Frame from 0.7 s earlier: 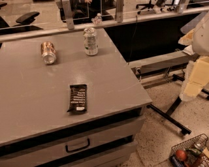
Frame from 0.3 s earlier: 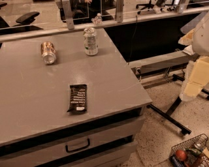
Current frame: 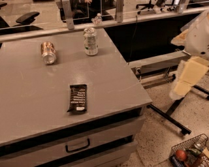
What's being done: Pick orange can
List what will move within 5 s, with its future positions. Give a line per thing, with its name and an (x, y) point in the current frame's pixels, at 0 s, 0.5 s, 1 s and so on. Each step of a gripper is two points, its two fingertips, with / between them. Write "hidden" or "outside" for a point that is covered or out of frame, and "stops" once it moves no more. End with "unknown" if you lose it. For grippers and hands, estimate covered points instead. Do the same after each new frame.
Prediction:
robot gripper: (173, 98)/(172, 42) (142, 94)/(151, 47) (125, 90)/(141, 48) (115, 87)/(136, 47) (104, 83)/(130, 45) (93, 79)/(122, 43) (79, 78)/(111, 44) (66, 78)/(100, 46) (60, 77)/(96, 47) (58, 77)/(94, 47) (53, 74)/(89, 48)

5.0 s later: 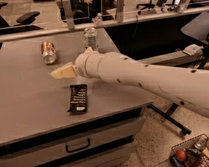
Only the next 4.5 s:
orange can: (49, 53) (49, 53) (49, 53) (49, 53) (49, 53) (49, 53) (47, 53) (44, 53) (45, 50) (49, 45)
robot gripper: (53, 74)/(89, 48) (43, 70)/(79, 45) (38, 68)/(74, 43) (35, 66)/(71, 44) (32, 65)/(67, 44) (30, 63)/(63, 45) (30, 60)/(58, 45) (32, 57)/(52, 47) (35, 53)/(53, 45) (39, 49)/(57, 39)

